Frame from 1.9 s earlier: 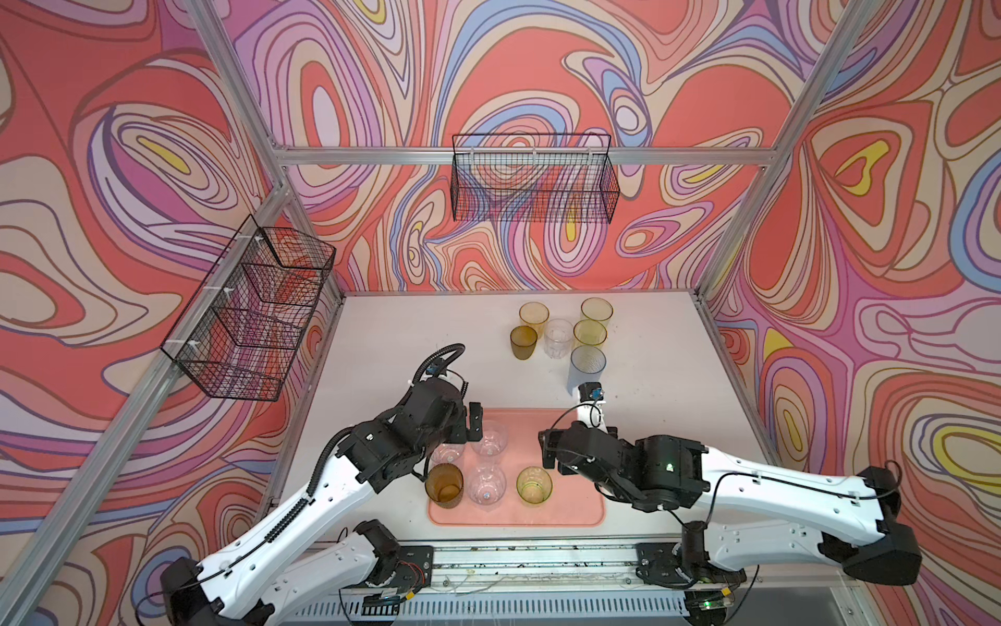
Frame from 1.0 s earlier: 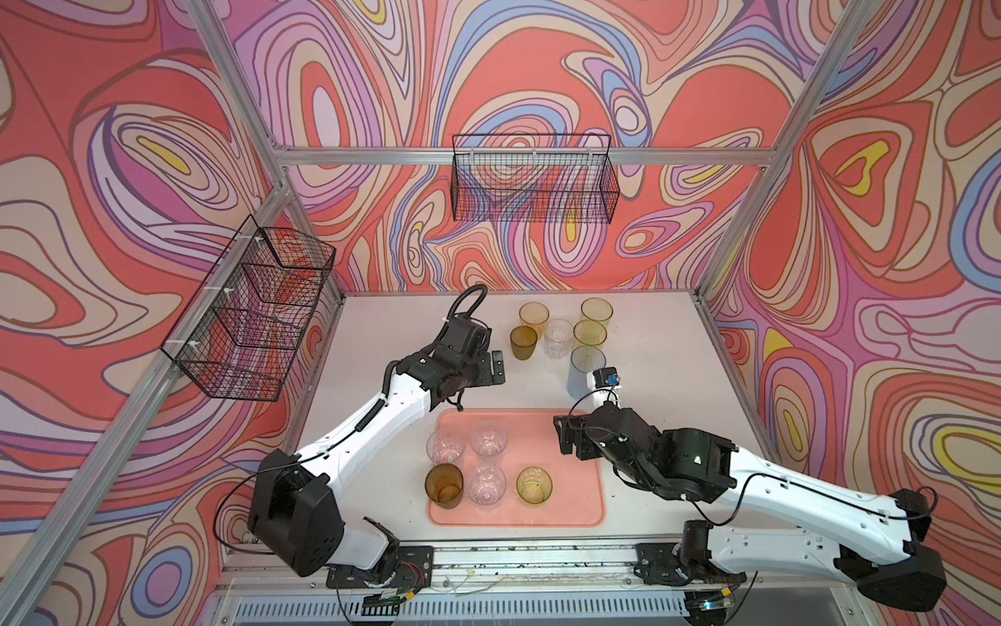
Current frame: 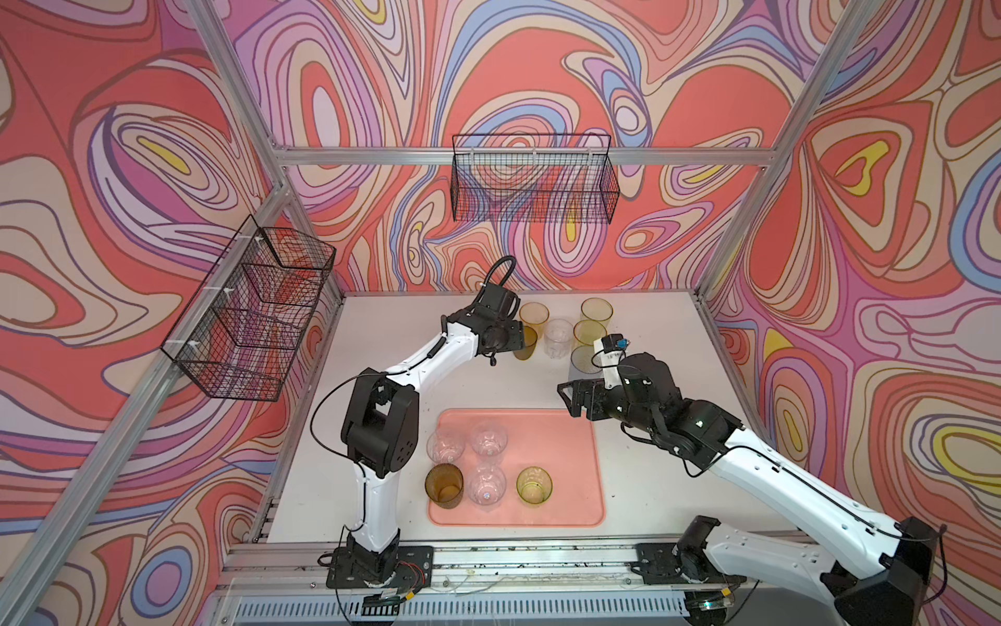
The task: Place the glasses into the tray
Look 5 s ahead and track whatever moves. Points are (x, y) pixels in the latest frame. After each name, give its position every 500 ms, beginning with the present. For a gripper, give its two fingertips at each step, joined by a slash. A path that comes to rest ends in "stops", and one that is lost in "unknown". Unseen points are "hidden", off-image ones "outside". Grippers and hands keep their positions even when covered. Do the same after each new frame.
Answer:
dark amber glass: (524, 341) (524, 341) (524, 341) (524, 342) (522, 344) (516, 348) (512, 358) (518, 377) (521, 382) (521, 406) (528, 425)
robot's left gripper: (499, 341)/(523, 338) (511, 334)/(521, 333) (509, 338)/(519, 338) (507, 340)/(516, 340) (510, 341)/(512, 341) (500, 347)/(502, 347) (495, 349)/(497, 348) (501, 374)/(503, 374) (504, 379)/(507, 380) (501, 404)/(503, 405) (513, 419)/(515, 419)
robot's right gripper: (559, 388)/(593, 384) (560, 392)/(594, 389) (561, 393)/(595, 389) (562, 392)/(597, 389) (562, 394)/(597, 391) (562, 395)/(596, 394) (566, 394)/(598, 398) (563, 407)/(593, 415) (566, 410)/(592, 420) (565, 413)/(590, 423) (576, 417)/(600, 429)

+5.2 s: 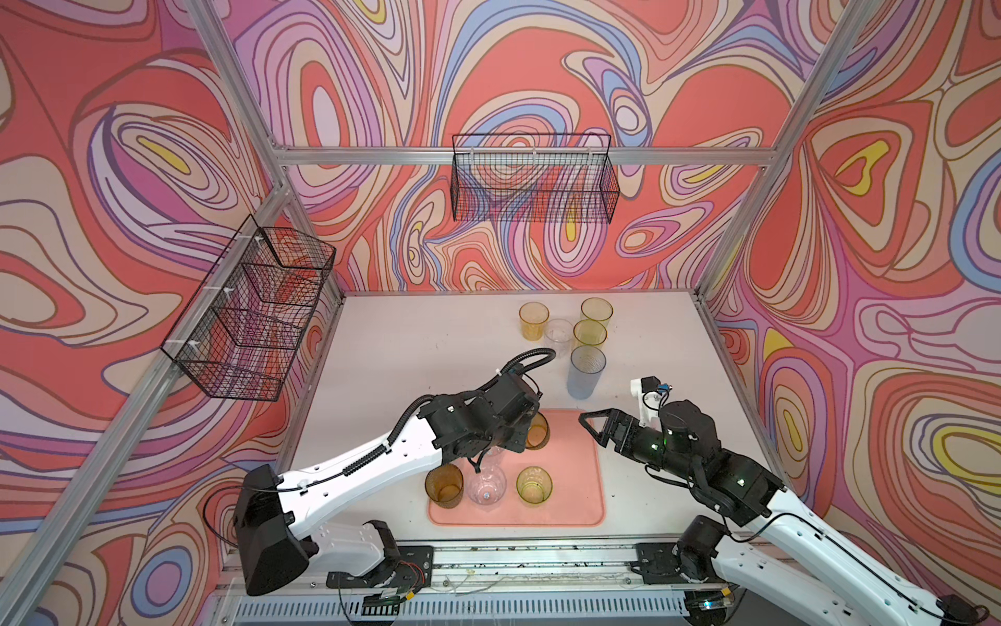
robot's left gripper: (516, 424)/(518, 424) (517, 435)/(520, 436) (517, 439)/(519, 440) (517, 443)/(519, 444) (519, 442)/(521, 443) (517, 440)/(522, 442) (515, 428)/(533, 436) (488, 404)/(530, 420) (461, 399)/(505, 417) (455, 400)/(499, 418) (451, 404)/(495, 418)
robot's right gripper: (581, 417)/(604, 428) (584, 423)/(608, 436) (583, 424)/(607, 437) (584, 424)/(607, 437) (583, 427)/(608, 441) (582, 428)/(607, 442) (581, 428)/(607, 442) (577, 420)/(603, 436) (562, 397)/(588, 412) (517, 353)/(544, 366) (498, 325)/(523, 331)

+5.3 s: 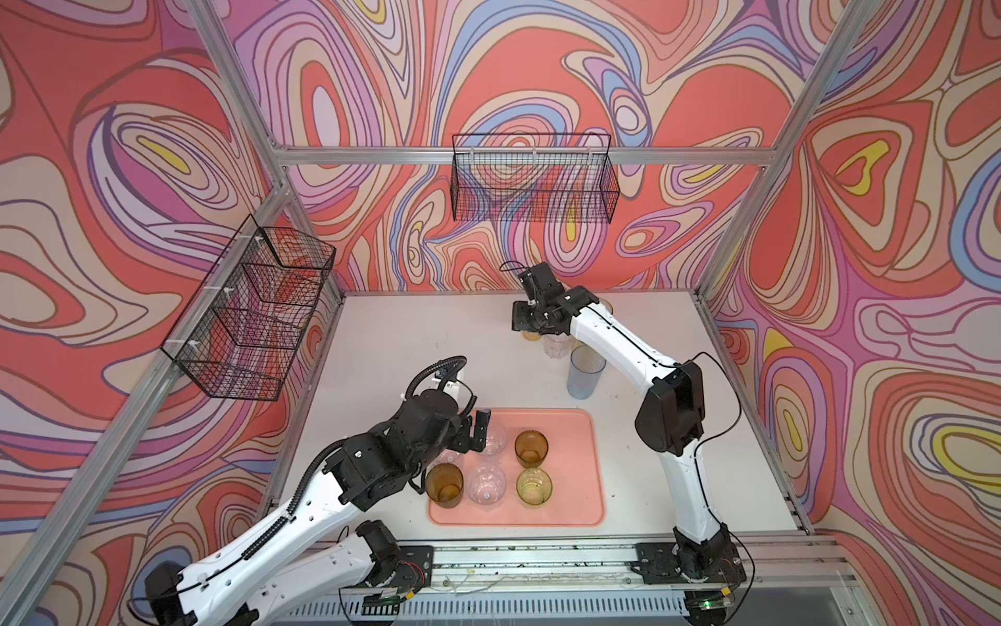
robot's right gripper: (513, 319)/(535, 321) (516, 315)/(533, 313) (513, 321)/(528, 318) (514, 321)/(528, 317) (516, 323)/(527, 319) (519, 321)/(524, 320) (520, 318)/(520, 318) (518, 321)/(518, 321) (508, 316)/(508, 316) (495, 321)/(495, 321) (510, 332)/(510, 332)

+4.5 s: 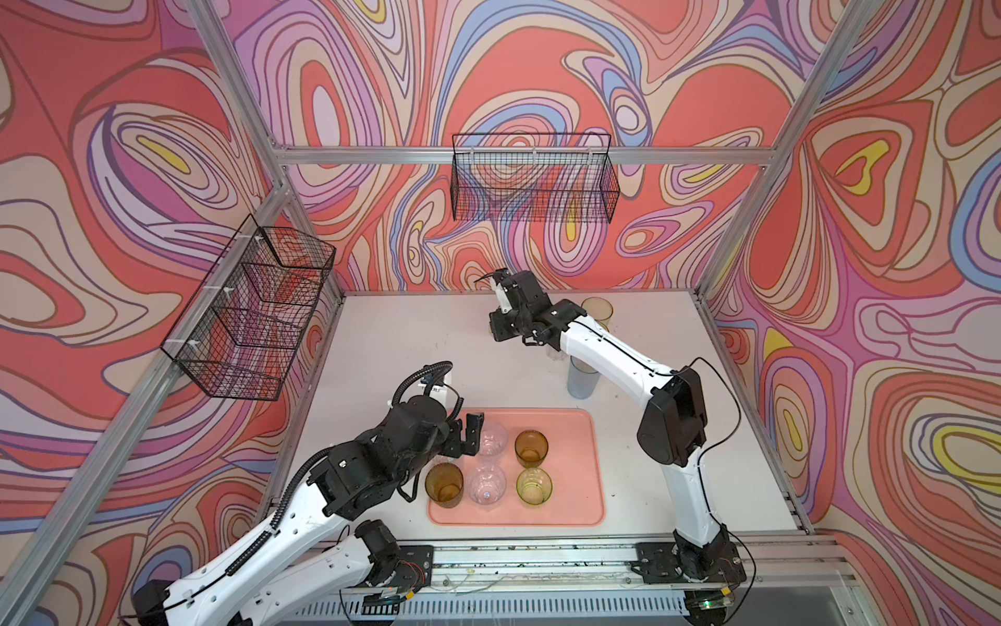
orange glass: hidden hidden hidden (547, 382) (557, 393) (568, 405) (575, 420) (577, 440) (579, 463) (580, 471) (580, 476)
robot's right gripper: (495, 321)/(495, 321) (510, 332)/(510, 332) (529, 349)/(529, 349) (542, 376)/(542, 376) (554, 385)/(554, 385) (562, 394)/(562, 394) (569, 412)/(569, 412) (568, 435)/(568, 435) (563, 459)/(563, 459) (562, 469)/(562, 469) (559, 474)/(559, 474)

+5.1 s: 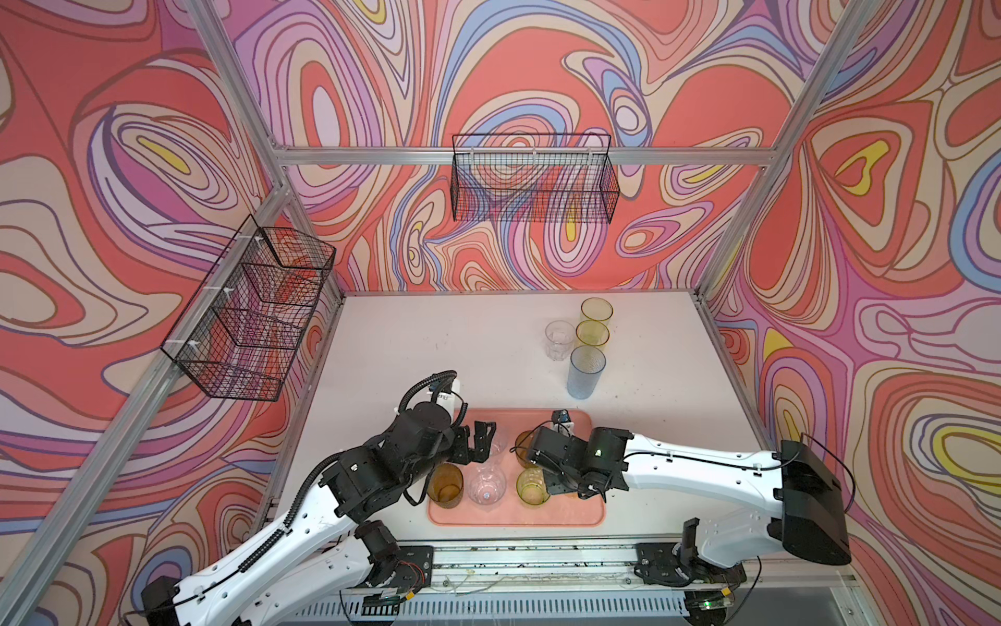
robot's left gripper: (454, 420)/(495, 426) (454, 420)/(494, 426) (453, 421)/(494, 426) (453, 421)/(494, 426) (453, 421)/(493, 426) (454, 419)/(495, 425) (461, 418)/(500, 424) (470, 406)/(511, 413) (479, 366)/(519, 369) (493, 349)/(532, 350) (505, 337)/(543, 337)
robot's right gripper: (559, 475)/(559, 475) (558, 479)/(558, 479) (560, 480)/(560, 480) (556, 481)/(565, 480) (550, 477)/(569, 475) (545, 459)/(588, 457) (545, 436)/(588, 437) (560, 419)/(602, 423) (576, 396)/(618, 400) (598, 365)/(636, 371) (610, 361)/(641, 371)

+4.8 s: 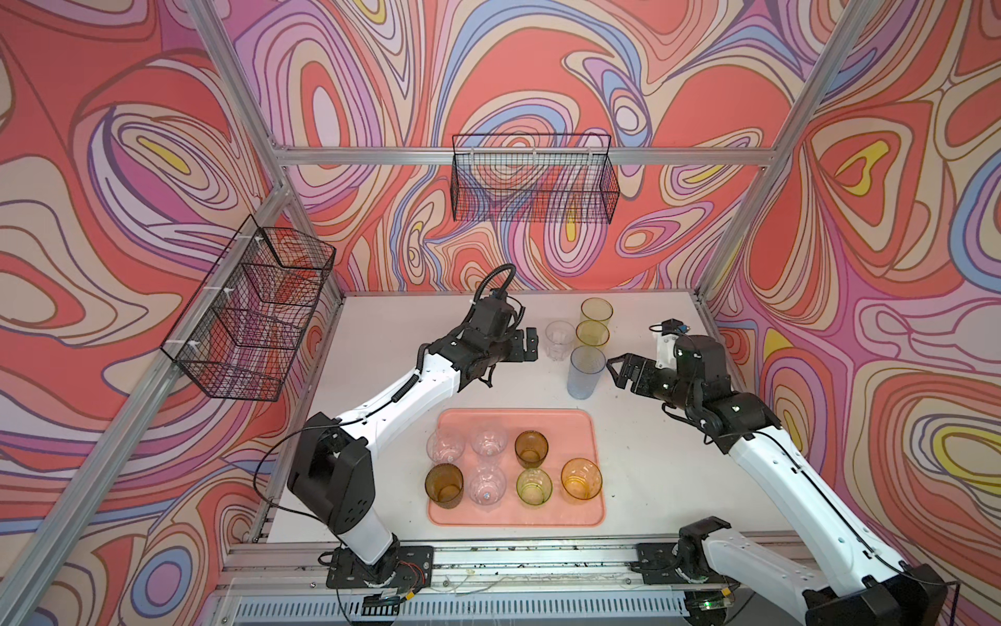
clear glass: (558, 338) (558, 338) (558, 338) (558, 338) (558, 340) (558, 343) (554, 343) (545, 340) (542, 354) (539, 371) (537, 387)
robot's left gripper: (500, 339)/(538, 339) (510, 335)/(546, 334) (523, 334)/(550, 333) (534, 336)/(553, 336) (535, 335)/(552, 335) (539, 335)/(548, 335) (540, 336)/(542, 336) (532, 335)/(534, 335) (507, 343)/(509, 343) (497, 361)/(499, 361) (514, 379)/(516, 380)
robot's right gripper: (608, 362)/(641, 371) (617, 367)/(644, 378) (618, 369)/(645, 378) (616, 377)/(644, 386) (617, 377)/(645, 387) (619, 379)/(647, 389) (618, 381)/(647, 392) (618, 380)/(646, 392) (623, 378)/(650, 392) (623, 373)/(644, 391) (622, 381)/(639, 401)

